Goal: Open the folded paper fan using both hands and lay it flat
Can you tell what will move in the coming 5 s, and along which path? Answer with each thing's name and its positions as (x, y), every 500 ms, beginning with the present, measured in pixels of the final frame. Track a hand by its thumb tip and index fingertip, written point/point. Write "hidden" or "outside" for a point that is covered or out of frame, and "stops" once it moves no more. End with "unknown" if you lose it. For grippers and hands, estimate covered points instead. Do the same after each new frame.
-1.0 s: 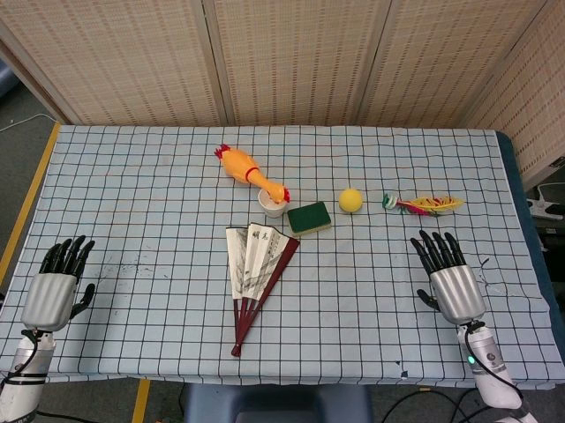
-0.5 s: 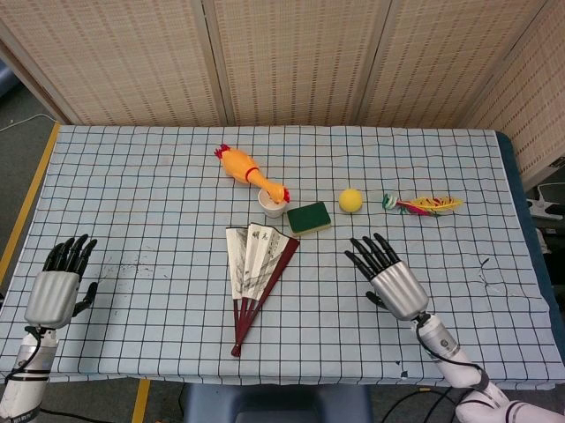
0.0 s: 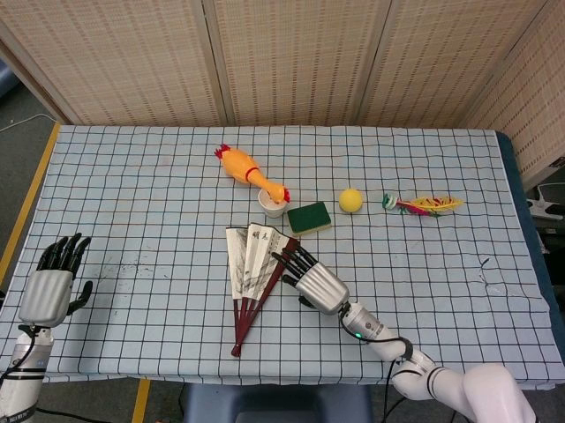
paper folding fan with dark red ribs: (256, 271) (256, 271) (255, 270) (248, 267) (221, 262) (195, 253) (184, 247) (180, 243) (177, 241) (177, 239) (187, 230)
left robot hand: (89, 282)/(89, 238) (88, 282)/(87, 238) (88, 281)/(87, 238) (87, 280)/(87, 237) (91, 281)/(93, 247) (105, 290)/(106, 252) (126, 310)/(132, 265) (138, 299)/(136, 237) (159, 278)/(147, 234) (162, 262)/(155, 228) (147, 253)/(138, 238)
right robot hand: (300, 299)/(283, 278) (273, 297)/(258, 276) (265, 294)/(252, 275) (254, 286)/(244, 270) (229, 270)/(224, 255) (208, 251)/(205, 239) (196, 241)/(195, 230) (192, 237)/(192, 226) (190, 235)/(190, 226) (192, 233)/(192, 224) (208, 223)/(209, 214)

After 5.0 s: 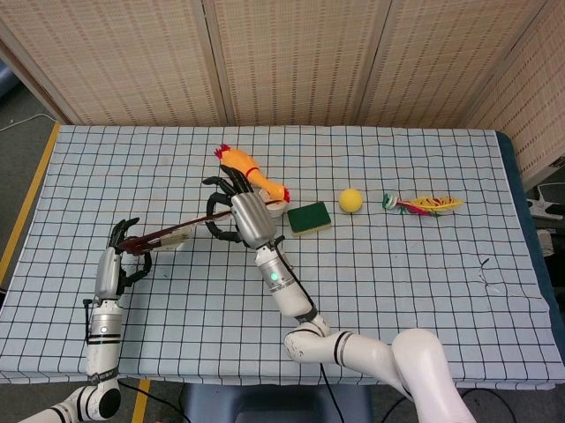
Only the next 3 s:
paper folding fan with dark red ribs: (187, 230) (199, 219) (207, 221) (216, 224) (226, 237) (248, 249) (264, 262)
left robot hand: (147, 253)/(138, 238) (127, 252)/(128, 238) (118, 256)/(119, 241) (110, 258)/(112, 241) (120, 279)/(108, 234) (125, 286)/(118, 247) (114, 282)/(105, 241)
right robot hand: (208, 223)/(209, 214) (236, 220)/(235, 210) (260, 226)/(259, 217) (275, 235)/(274, 226) (280, 256)/(274, 244) (298, 276)/(290, 261) (332, 291)/(309, 260)

